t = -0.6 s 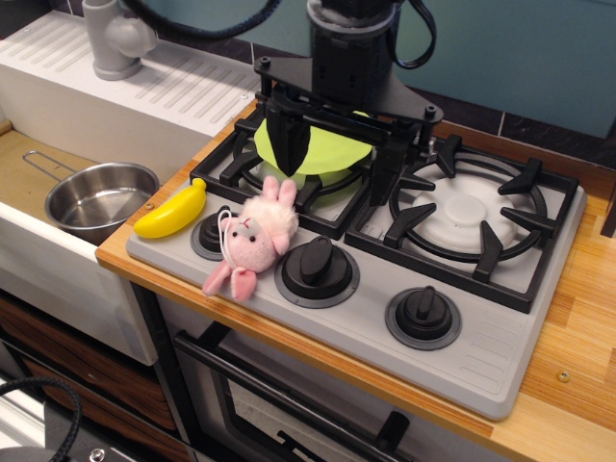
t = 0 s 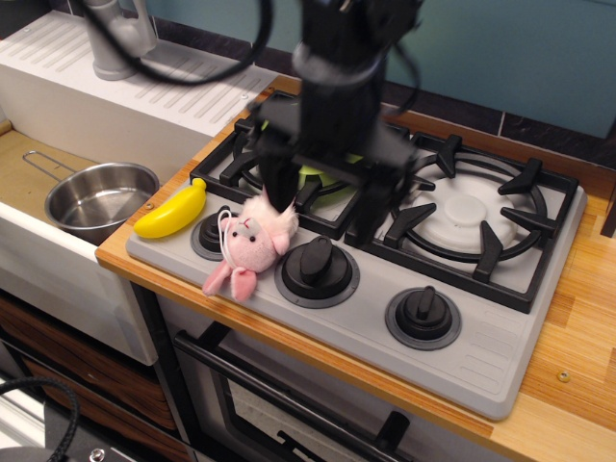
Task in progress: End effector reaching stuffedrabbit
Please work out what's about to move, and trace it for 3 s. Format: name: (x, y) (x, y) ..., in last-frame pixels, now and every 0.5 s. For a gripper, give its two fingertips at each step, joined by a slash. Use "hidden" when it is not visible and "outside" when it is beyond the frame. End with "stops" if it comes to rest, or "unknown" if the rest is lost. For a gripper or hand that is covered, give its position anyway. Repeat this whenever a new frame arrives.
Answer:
black robot gripper: (280, 212)/(363, 244) (264, 214)/(345, 244) (207, 214)/(278, 243) (217, 242)/(281, 269) (226, 250)/(285, 273) (231, 248)/(288, 269) (231, 248)/(288, 269)

